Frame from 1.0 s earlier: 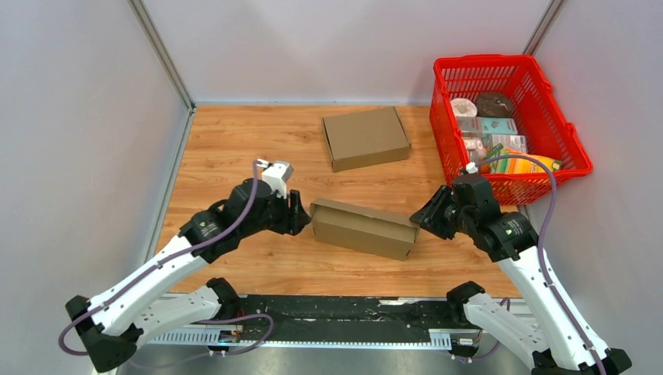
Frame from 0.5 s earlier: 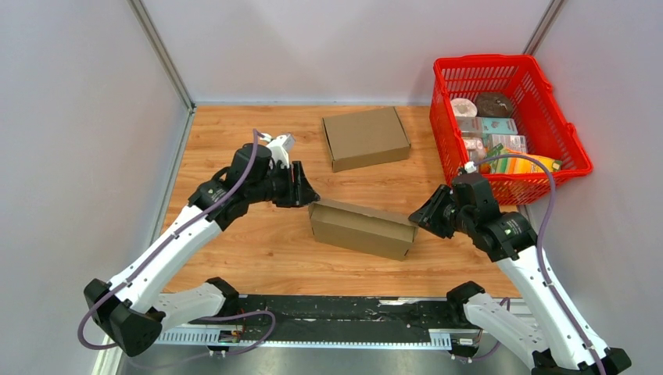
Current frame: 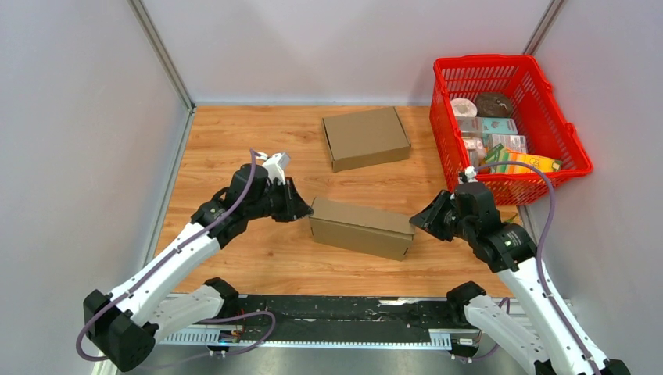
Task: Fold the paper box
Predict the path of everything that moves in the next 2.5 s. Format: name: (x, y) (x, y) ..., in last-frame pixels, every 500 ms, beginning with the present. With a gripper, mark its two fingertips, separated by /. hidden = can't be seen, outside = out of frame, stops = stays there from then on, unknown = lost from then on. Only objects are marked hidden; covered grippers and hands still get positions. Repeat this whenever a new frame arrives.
brown cardboard box: (363, 229) (363, 229) (352, 230) (341, 239) (341, 254) (356, 224)
robot's left gripper: (312, 211)/(312, 211) (308, 213)/(314, 213) (304, 217)/(307, 217) (286, 250)/(295, 247) (282, 251)/(300, 247) (317, 219)/(333, 215)
robot's right gripper: (411, 220)/(415, 223) (407, 223)/(419, 227) (395, 221)/(401, 223) (383, 251)/(393, 254) (378, 265)/(396, 272) (376, 206)/(399, 209)

